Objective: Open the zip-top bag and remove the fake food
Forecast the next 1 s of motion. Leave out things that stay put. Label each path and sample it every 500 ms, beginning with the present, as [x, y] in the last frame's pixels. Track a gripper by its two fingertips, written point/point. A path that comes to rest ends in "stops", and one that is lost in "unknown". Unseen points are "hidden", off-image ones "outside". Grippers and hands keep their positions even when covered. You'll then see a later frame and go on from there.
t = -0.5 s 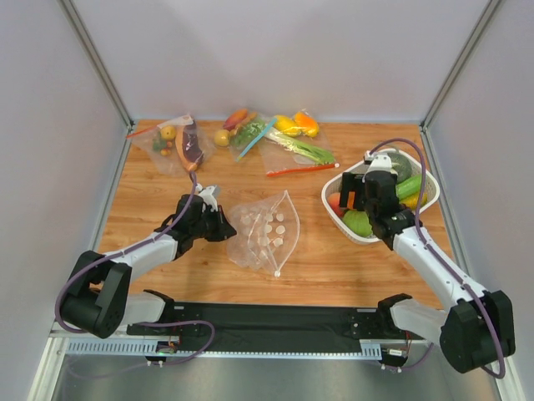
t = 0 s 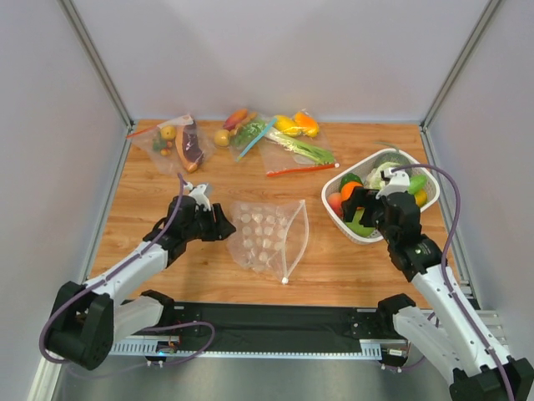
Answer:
robot's left gripper: [224, 229]/[235, 228] [202, 222]/[221, 221] [172, 211]/[196, 211]
robot's right gripper: [343, 202]/[373, 204] [340, 215]/[368, 215] [346, 214]/[374, 212]

